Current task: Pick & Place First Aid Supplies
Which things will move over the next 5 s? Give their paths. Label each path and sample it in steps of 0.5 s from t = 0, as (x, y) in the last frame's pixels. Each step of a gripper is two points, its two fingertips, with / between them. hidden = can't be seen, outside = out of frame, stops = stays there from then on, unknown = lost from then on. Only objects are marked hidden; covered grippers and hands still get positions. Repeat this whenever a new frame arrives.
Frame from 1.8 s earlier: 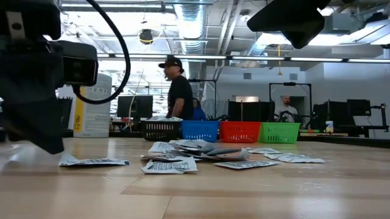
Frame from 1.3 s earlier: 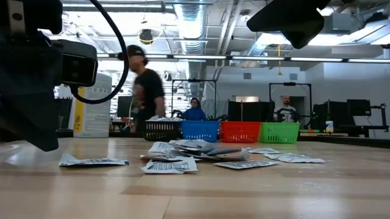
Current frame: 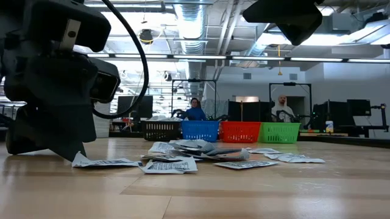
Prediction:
white printed packet: (105, 162) (105, 162) (96, 149) (101, 150) (134, 92) (168, 35) (186, 19) (194, 32) (198, 32) (199, 33) (199, 45)
robot's left gripper: (72, 178)/(80, 163) (66, 179)/(71, 168) (70, 174)/(70, 173) (88, 158)/(88, 157) (128, 86)/(128, 86) (167, 9)/(167, 9) (185, 37)/(185, 37) (188, 48)/(188, 48) (191, 37)/(191, 37) (191, 39)/(191, 39) (190, 51)/(190, 51)
robot's right gripper: outside/(248, 14) outside/(248, 14) outside/(248, 15) outside outside outside outside outside outside (191, 2)/(197, 9) outside/(210, 4)

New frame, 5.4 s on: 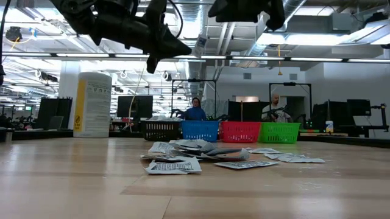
white printed packet: (199, 45) (200, 45) (200, 45) (202, 42) (202, 38) (202, 38) (202, 39) (201, 39) (216, 41) (259, 56) (271, 91)
robot's left gripper: (190, 51)/(190, 51) (191, 50)/(191, 50) (191, 50)/(191, 50) (191, 48)/(191, 48) (192, 44)/(192, 44) (192, 43)/(192, 43) (192, 42)/(192, 41) (193, 41)/(193, 40) (192, 46)/(193, 34) (186, 38)/(188, 26) (187, 39)/(188, 28)
robot's right gripper: (210, 16)/(216, 20) (203, 22)/(211, 28) (200, 20)/(214, 30) (198, 24)/(211, 33) (196, 27)/(208, 35) (197, 29)/(208, 37) (201, 37)/(202, 38) (197, 39)/(197, 39) (200, 38)/(200, 38) (257, 52)/(257, 52) (266, 89)/(266, 89)

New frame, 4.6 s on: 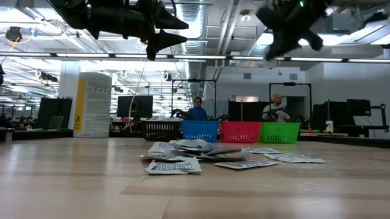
white printed packet: (269, 63) (271, 99) (274, 114) hidden hidden hidden hidden hidden hidden hidden hidden
white printed packet: (294, 158) (294, 158) (294, 158) (294, 158) (294, 158) (294, 158) (294, 158) (293, 158) (283, 157) (283, 156) hidden
robot's left gripper: (186, 38)/(188, 27) (186, 39)/(188, 28) (186, 41)/(187, 31) (181, 52)/(183, 42) (169, 57)/(169, 47) (161, 67)/(159, 56) (160, 64)/(157, 52) stops
robot's right gripper: (265, 58)/(265, 58) (267, 95)/(267, 95) (267, 107)/(269, 109) (264, 104)/(270, 107) (249, 68)/(251, 72) (258, 94)/(257, 98) (252, 132)/(252, 134) (291, 154)/(287, 153) (298, 186)/(293, 182) (290, 177)/(290, 176) (236, 82)/(236, 82)

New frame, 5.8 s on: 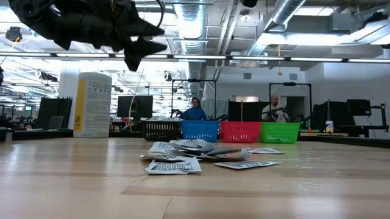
white printed packet: hidden hidden hidden (236, 22) (246, 63) hidden hidden hidden hidden hidden hidden
robot's left gripper: (166, 48)/(163, 35) (169, 22)/(165, 6) (170, 23)/(166, 8) (166, 43)/(169, 35) (152, 65)/(158, 61) (151, 77)/(158, 73) (153, 75)/(159, 70) (167, 68)/(171, 61) (170, 68)/(172, 60) (175, 60)/(174, 49) (175, 59)/(174, 48)
robot's right gripper: outside outside outside (234, 24)/(234, 24) (238, 80)/(238, 80) (236, 110)/(236, 110) (233, 110)/(237, 111) (227, 94)/(230, 95) (234, 98)/(233, 100) (254, 130)/(249, 131) (263, 175)/(257, 172)

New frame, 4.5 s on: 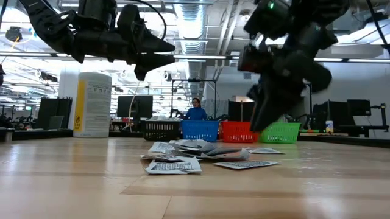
white printed packet: (264, 151) (258, 150) (253, 148) (243, 114) (232, 64) hidden hidden (227, 10) (231, 69) (240, 116) hidden
robot's left gripper: (175, 60)/(174, 49) (175, 59)/(174, 48) (175, 60)/(174, 49) (175, 61)/(174, 49) (175, 61)/(174, 49) (175, 61)/(174, 49) (175, 61)/(174, 49) (175, 60)/(174, 49) (174, 64)/(175, 55) (173, 67)/(175, 59) (173, 68)/(174, 60)
robot's right gripper: (254, 130)/(249, 131) (263, 175)/(257, 172) (253, 172)/(252, 170) (243, 137)/(243, 137) (213, 12)/(213, 12) outside outside outside (225, 71)/(226, 71) (232, 114)/(233, 114) (230, 116)/(235, 114)

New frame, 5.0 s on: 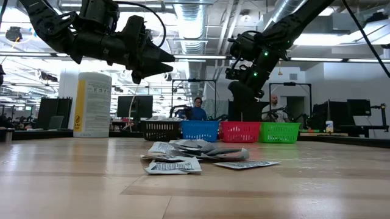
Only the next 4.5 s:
white printed packet: (196, 143) (196, 143) (196, 143) (196, 143) (196, 143) (201, 138) (202, 94) (198, 34) hidden hidden
robot's left gripper: (173, 68)/(174, 60) (172, 71)/(174, 62) (171, 75)/(172, 66) (170, 76)/(171, 65) (166, 84)/(166, 73) stops
robot's right gripper: (230, 116)/(235, 114) (224, 114)/(228, 113) (211, 106)/(208, 102) (187, 127)/(184, 122) (198, 163)/(194, 159) (197, 157)/(195, 155) (198, 107)/(197, 107) outside outside outside

